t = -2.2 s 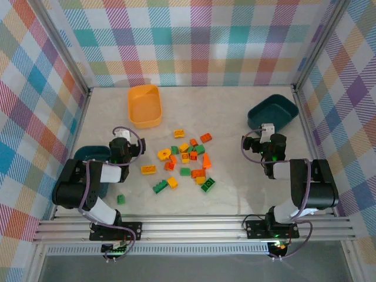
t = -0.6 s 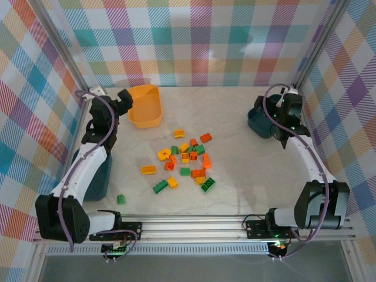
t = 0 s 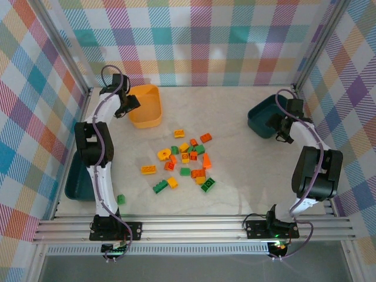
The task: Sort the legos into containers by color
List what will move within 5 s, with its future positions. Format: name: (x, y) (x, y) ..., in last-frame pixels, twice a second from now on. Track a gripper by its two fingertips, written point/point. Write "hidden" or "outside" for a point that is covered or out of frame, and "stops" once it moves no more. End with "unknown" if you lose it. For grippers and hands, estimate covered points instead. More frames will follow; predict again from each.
yellow plastic bin: (145, 106) (148, 105) (167, 104) (184, 107) (182, 109) (182, 109) (182, 109) (182, 109) (182, 109) (187, 109) (189, 109)
teal plastic bin: (273, 116) (270, 115) (254, 111) (226, 105) (218, 109) (218, 109) (218, 109) (218, 109) (218, 109) (222, 109) (223, 109)
teal plastic bin: (89, 173) (89, 173) (89, 173) (89, 173) (89, 173) (89, 173) (93, 174) (105, 174) (122, 133) (142, 121) (146, 120)
robot's left gripper: (122, 113)/(134, 107) (132, 118)/(134, 118) (151, 114)/(153, 113) (164, 116)/(171, 116) (123, 128)/(144, 121) (104, 167)/(120, 156) (106, 164)/(112, 160) (110, 157)/(111, 156) (128, 113)/(129, 113) (158, 109)/(164, 109) (132, 115)/(147, 111)
robot's right gripper: (271, 124)/(286, 135) (270, 129)/(278, 135) (267, 129)/(268, 130) (233, 116)/(234, 117) (231, 119)/(239, 121) (234, 125)/(246, 129) (235, 134)/(245, 137) stops

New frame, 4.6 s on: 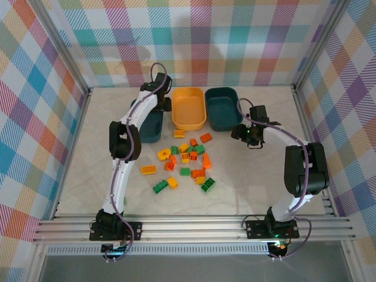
teal plastic bin: (146, 120) (146, 120) (146, 120) (149, 112) stops
small green brick: (122, 200) (122, 200) (122, 200) (122, 200) (122, 200) (122, 200) (122, 200) (122, 200) hidden hidden (145, 110)
robot's left gripper: (156, 109)/(166, 109) (124, 121)/(138, 116) (128, 152)/(130, 150) (134, 140)/(140, 136) (115, 182)/(122, 169) (119, 203)/(125, 189) (123, 208)/(127, 191) (120, 209)/(123, 194) (120, 204)/(122, 197) (121, 180)/(123, 174) (135, 119)/(138, 114)
robot's right gripper: (234, 135)/(244, 139) (233, 134)/(243, 137) (232, 134)/(242, 138) (233, 134)/(242, 138) (230, 134)/(241, 138) (230, 134)/(241, 138) (228, 135)/(240, 139) stops

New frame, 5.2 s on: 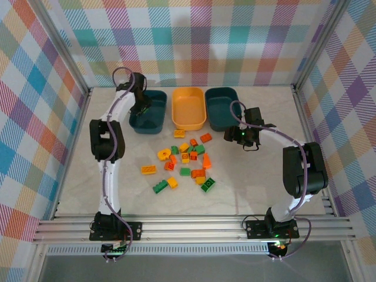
teal plastic bin: (148, 112) (148, 112) (148, 112) (153, 109) (156, 106) stops
small green brick: (145, 110) (149, 116) (149, 118) (154, 115) (156, 112) stops
orange sloped brick: (207, 161) (207, 161) (207, 161) (207, 161) (208, 161) (209, 162) (216, 138) (224, 115) stops
robot's left gripper: (142, 112)/(146, 108) (142, 115)/(157, 107) (125, 126)/(143, 117) (141, 120)/(156, 112) (135, 134)/(150, 123) (136, 155)/(149, 142) (137, 157)/(149, 144) (139, 168)/(151, 154) (138, 172)/(152, 157) (143, 180)/(151, 163) (145, 180)/(149, 163)
robot's right gripper: (226, 137)/(238, 140) (226, 136)/(238, 139) (224, 135)/(236, 138) (219, 148)/(231, 150) (199, 157)/(213, 156) (206, 162)/(215, 160) (212, 157)/(217, 156) (222, 111)/(227, 111) (220, 110)/(230, 110) (224, 123)/(235, 124) (227, 135)/(238, 136)

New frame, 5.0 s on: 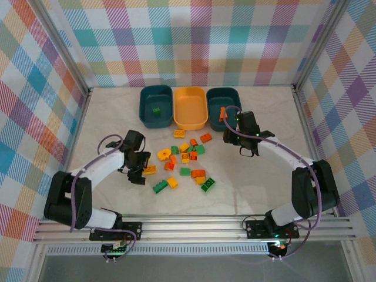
long yellow brick: (149, 170) (147, 175) (152, 141) (171, 129) (190, 117) (197, 112) (196, 113) stops
robot's left gripper: (145, 180)/(149, 163) (145, 180)/(147, 173) (149, 144)/(152, 139) (188, 99)/(192, 95) (188, 110)/(198, 104) (168, 138)/(180, 135) (158, 158)/(175, 158) (149, 180)/(165, 183) (156, 182)/(168, 185) (158, 184)/(173, 187) (155, 189)/(166, 191)
robot's right gripper: (227, 135)/(238, 136) (226, 136)/(236, 137) (226, 135)/(236, 136) (231, 140)/(240, 141) (232, 141)/(242, 143) (232, 140)/(242, 142) (231, 138)/(242, 140) (229, 138)/(241, 141) (229, 139)/(241, 141) stops

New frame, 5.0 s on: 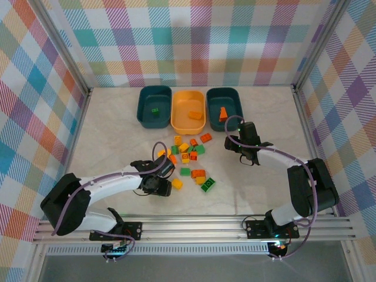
long green brick: hidden hidden hidden (156, 113) hidden (154, 126) stops
square yellow brick: (177, 184) (177, 184) (177, 184) (177, 184) (177, 184) (177, 184) hidden hidden hidden (192, 124) (189, 125)
robot's left gripper: (155, 190)/(166, 191) (155, 180)/(160, 181) (155, 125)/(159, 124) (157, 112)/(161, 110) (149, 124)/(165, 118) (142, 117)/(160, 108) (133, 164)/(147, 151) (134, 165)/(148, 151) (143, 170)/(156, 158) (148, 167)/(163, 157) (153, 167)/(169, 158)
robot's right gripper: (229, 141)/(240, 144) (229, 142)/(240, 144) (229, 142)/(240, 144) (229, 142)/(240, 144) (219, 143)/(231, 143) (176, 162)/(187, 153) (173, 187)/(182, 176) (174, 179)/(178, 174) (192, 117)/(197, 115) (187, 114)/(195, 112) (198, 127)/(209, 125)

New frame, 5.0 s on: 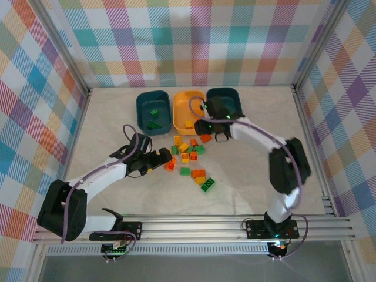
wide green brick: (208, 185) (208, 185) (208, 185) (208, 187) (207, 179) (182, 145) (168, 123) (165, 121) stops
robot's left gripper: (153, 167)/(169, 158) (159, 165)/(176, 158) (158, 163)/(175, 156) (157, 163)/(174, 156) (155, 164)/(172, 157) (132, 170)/(145, 155) (135, 175)/(148, 161) (136, 177)/(150, 164) (137, 176)/(150, 163) (154, 173)/(168, 166) (161, 168)/(176, 163)
robot's right gripper: (198, 128)/(209, 126) (207, 175)/(223, 176) (204, 177)/(219, 183) (206, 179)/(213, 183) (210, 177)/(216, 179) (174, 139)/(180, 139) (158, 111)/(163, 109) (159, 116)/(165, 114) (163, 117)/(171, 115) (189, 153)/(200, 150) (192, 160)/(205, 159)

